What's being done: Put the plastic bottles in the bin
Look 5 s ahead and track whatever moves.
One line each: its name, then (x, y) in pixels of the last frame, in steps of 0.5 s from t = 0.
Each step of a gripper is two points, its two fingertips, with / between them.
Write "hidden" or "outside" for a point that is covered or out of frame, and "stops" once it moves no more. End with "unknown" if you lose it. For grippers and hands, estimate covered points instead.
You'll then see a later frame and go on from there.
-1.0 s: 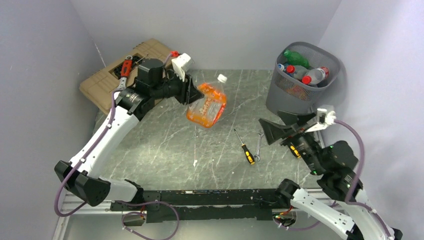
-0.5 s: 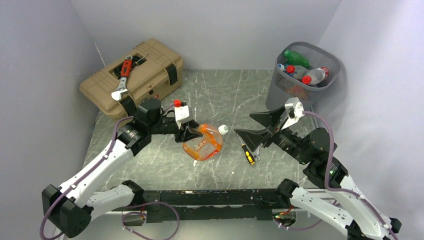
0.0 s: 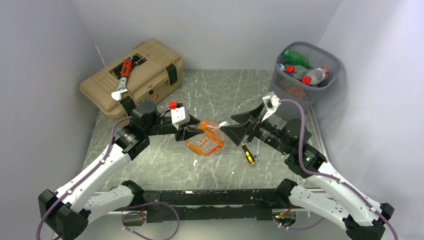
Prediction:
orange-labelled plastic bottle: (205, 138) (204, 134) (204, 133) (220, 119) (275, 78) (334, 38) (326, 43) (310, 52) (298, 49) stops
robot's left gripper: (203, 124)/(204, 131) (201, 121)/(203, 128) (199, 120)/(202, 126) (193, 111)/(202, 133) (173, 97)/(191, 114) (171, 96)/(190, 111) (174, 98)/(192, 114) (178, 99)/(194, 115) (180, 101)/(197, 117) stops
robot's right gripper: (221, 126)/(231, 116) (215, 122)/(223, 117) (216, 120)/(219, 118) (220, 118)/(224, 116) (305, 74)/(313, 75) (348, 29)/(358, 33) (333, 31)/(342, 33) (316, 46)/(323, 47) (299, 59)/(312, 59) (297, 56)/(319, 58) (277, 29)/(297, 30)

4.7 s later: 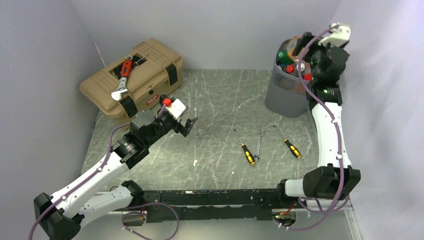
orange-labelled plastic bottle: (299, 50) (300, 50) (300, 50) (299, 51) (299, 51) (308, 61) (274, 55) (244, 50) stops
grey mesh bin: (298, 78) (298, 78) (298, 78) (298, 78) (298, 78) (301, 85) (272, 81) (246, 76) stops
robot's left gripper: (181, 101)/(197, 118) (180, 101)/(196, 117) (178, 100)/(195, 116) (179, 101)/(196, 116) (181, 101)/(197, 117) (181, 101)/(197, 118) (181, 101)/(197, 118) (181, 101)/(197, 118) (180, 101)/(196, 117) (182, 96)/(200, 109) (171, 98)/(190, 97)
robot's right gripper: (298, 39)/(321, 43) (271, 46)/(286, 47) (265, 56)/(280, 56) (268, 63)/(279, 63) (272, 66)/(278, 65) (273, 65)/(273, 65) (252, 66)/(253, 66) (221, 68)/(221, 68) (212, 70)/(230, 60) (257, 80)/(281, 78) (259, 121)/(277, 123)

